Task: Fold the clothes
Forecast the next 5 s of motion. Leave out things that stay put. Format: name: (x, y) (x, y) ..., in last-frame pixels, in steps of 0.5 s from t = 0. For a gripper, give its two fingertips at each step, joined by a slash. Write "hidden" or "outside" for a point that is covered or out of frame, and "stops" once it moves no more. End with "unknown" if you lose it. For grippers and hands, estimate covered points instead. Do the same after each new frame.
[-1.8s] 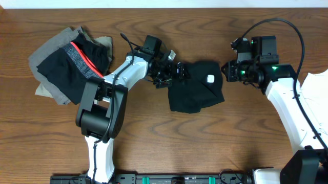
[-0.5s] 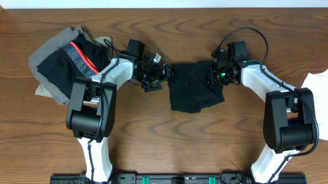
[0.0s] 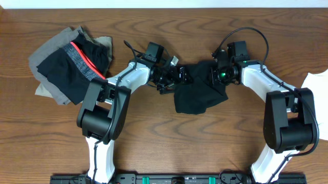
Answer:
black garment with white tag: (200, 87) (199, 87) (187, 79) (135, 49) (78, 51) (75, 54) stops
robot's left gripper: (178, 90)/(194, 83) (186, 85)/(188, 84) (178, 76)/(179, 76) (118, 46)/(120, 45) (56, 64)/(58, 62) (47, 86)/(64, 70) (71, 79)/(102, 80) (58, 114)/(93, 109) (71, 114)/(100, 107) stops
robot's right gripper: (208, 78)/(208, 78) (209, 81)/(209, 81) (220, 62)/(220, 62) (223, 57)/(223, 57) (223, 58)/(223, 58) (222, 57)/(223, 57) (232, 54)/(241, 51) (250, 99)/(275, 91) (239, 90)/(271, 84) (235, 87)/(265, 82) (240, 80)/(270, 78)

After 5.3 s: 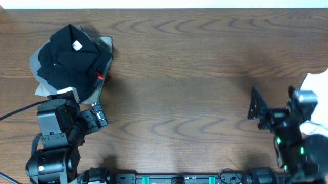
robot's left gripper: (72, 114)/(101, 105) (72, 114)/(101, 105) (72, 114)/(101, 105) (73, 114)/(101, 105) (73, 114)/(101, 105) (59, 93)/(91, 86) (57, 100)/(89, 95) (48, 101)/(83, 96) (68, 99)/(97, 95) (80, 107)/(106, 102) (80, 107)/(106, 102)
robot's right gripper: (254, 88)/(288, 88) (256, 97)/(289, 96) (249, 96)/(279, 95) (236, 102)/(263, 102) stops

